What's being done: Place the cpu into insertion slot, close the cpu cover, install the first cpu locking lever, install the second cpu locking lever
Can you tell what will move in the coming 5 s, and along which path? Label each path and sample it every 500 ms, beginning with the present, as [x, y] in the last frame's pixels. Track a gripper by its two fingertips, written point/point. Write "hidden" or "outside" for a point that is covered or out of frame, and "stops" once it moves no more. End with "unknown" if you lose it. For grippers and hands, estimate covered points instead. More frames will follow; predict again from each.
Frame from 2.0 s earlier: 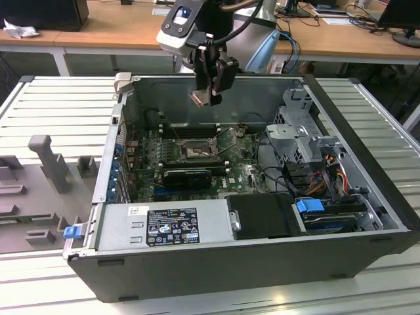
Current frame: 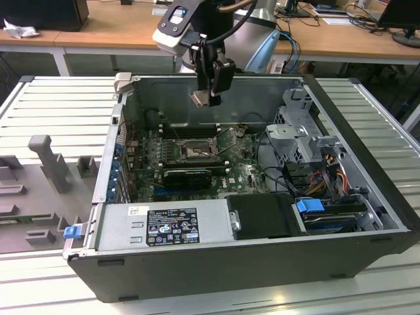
square silver CPU: [205, 97] [205, 97] [205, 97] [206, 98] [206, 101] [207, 104] [207, 105] [206, 107] [206, 108] stops
gripper: [214, 105]/[204, 92] [214, 106]/[205, 92] [213, 106]/[205, 92] [213, 106]/[206, 93] [212, 107]/[207, 93] [212, 112]/[207, 98] [211, 115]/[207, 101] [211, 117]/[207, 103] stops

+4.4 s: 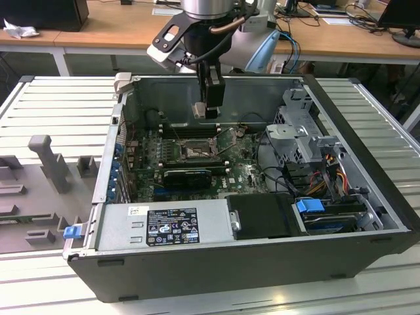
square silver CPU: [206, 110] [206, 111] [206, 112] [205, 113] [205, 115] [205, 116] [205, 118] [205, 119] [205, 120] [205, 122] [205, 124]
gripper: [211, 118]/[207, 104] [211, 119]/[207, 105] [211, 120]/[207, 106] [211, 122]/[207, 108] [211, 123]/[206, 109] [210, 125]/[206, 111] [209, 127]/[206, 113] [209, 129]/[207, 115] stops

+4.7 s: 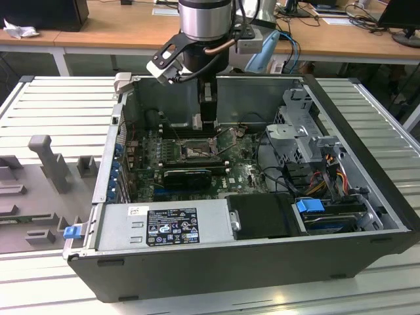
square silver CPU: [205, 122] [205, 126] [205, 130] [205, 134] [204, 137] [204, 140] [203, 143] [202, 144] [199, 145] stops
gripper: [208, 131]/[207, 116] [208, 134]/[207, 120] [207, 139]/[206, 125] [207, 143]/[205, 129] [206, 145]/[205, 132] [205, 147]/[204, 134] [204, 151]/[203, 137] [203, 152]/[201, 139] [201, 153]/[199, 139] stops

